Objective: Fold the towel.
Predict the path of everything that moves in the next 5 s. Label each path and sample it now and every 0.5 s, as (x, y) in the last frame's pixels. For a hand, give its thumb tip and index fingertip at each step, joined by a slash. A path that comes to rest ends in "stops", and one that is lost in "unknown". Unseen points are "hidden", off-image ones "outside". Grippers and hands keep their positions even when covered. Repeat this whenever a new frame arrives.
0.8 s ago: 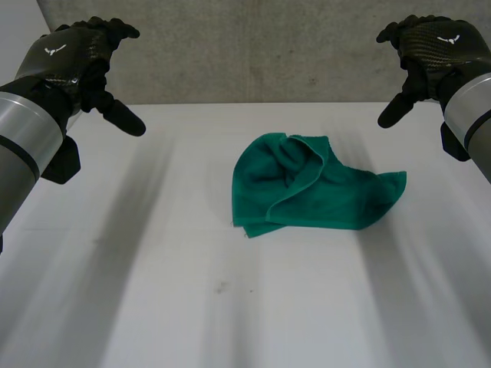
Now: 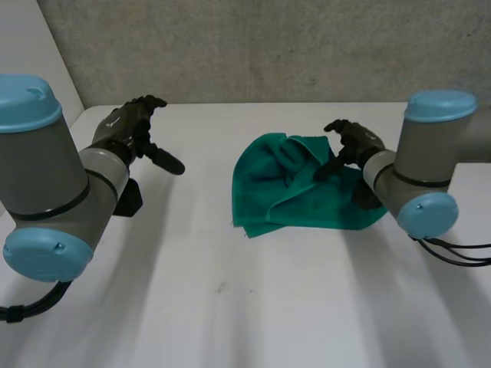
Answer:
green towel: (307, 186) (303, 161) (300, 135) (311, 149) (273, 147) (206, 69) (152, 170) (163, 149) (195, 106) (228, 62) (255, 46)
left robot hand: (181, 169)/(165, 103) (217, 197)/(204, 139) (252, 224)/(244, 174) (186, 172)/(189, 154) (155, 120)/(159, 104) outside (125, 136)/(129, 117) (148, 86)/(160, 58) outside outside outside
right robot hand: (316, 177)/(325, 129) (319, 123)/(316, 84) (322, 69)/(307, 40) (387, 52)/(378, 33) (377, 74)/(367, 56) outside (338, 206)/(322, 157) (249, 222)/(239, 163) outside outside outside

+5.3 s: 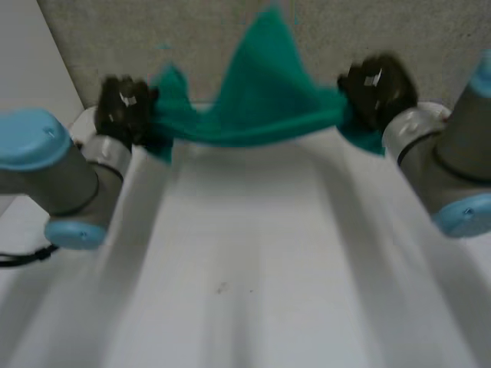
green towel: (259, 103) (257, 194) (247, 197) (246, 199) (245, 200) (242, 202) (242, 202) (251, 197) (272, 172) (295, 142) (318, 111)
left robot hand: (150, 136)/(156, 113) (142, 192)/(150, 173) (132, 237)/(130, 202) (136, 231)/(135, 200) (142, 212)/(140, 175) (124, 256)/(129, 225) (134, 240)/(134, 216) (143, 217)/(142, 200) (140, 185)/(141, 169) (135, 151)/(139, 136) (130, 117)/(136, 102)
right robot hand: (357, 120)/(345, 98) (358, 203)/(351, 189) (355, 211)/(345, 193) (355, 213)/(345, 194) (356, 215)/(346, 196) (355, 216)/(345, 199) (355, 217)/(345, 199) (357, 208)/(348, 192) (367, 184)/(358, 167) (379, 156)/(368, 137) (391, 128)/(379, 108)

